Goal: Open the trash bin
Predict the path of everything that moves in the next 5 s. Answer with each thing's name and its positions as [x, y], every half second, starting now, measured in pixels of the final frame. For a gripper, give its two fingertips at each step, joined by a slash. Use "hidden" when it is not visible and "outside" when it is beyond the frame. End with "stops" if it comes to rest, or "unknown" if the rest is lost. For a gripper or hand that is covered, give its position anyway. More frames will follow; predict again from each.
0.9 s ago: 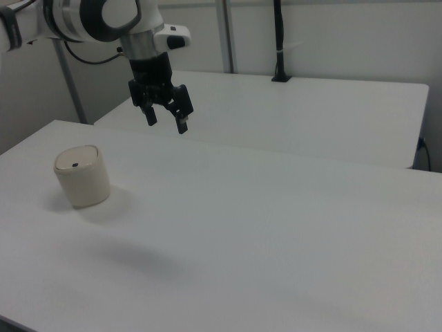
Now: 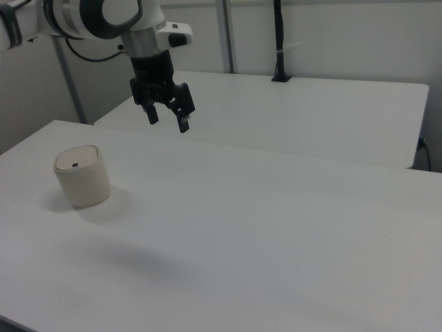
gripper: [185, 130]/[157, 123] [183, 130]/[155, 122] [179, 129]/[151, 120] [177, 130]/[149, 122] [175, 131]/[154, 126] [155, 130]/[149, 129] [114, 128]/[112, 128] [81, 134]/[81, 134] [73, 152]/[73, 152] [75, 163]/[75, 163] [76, 151]/[75, 152]

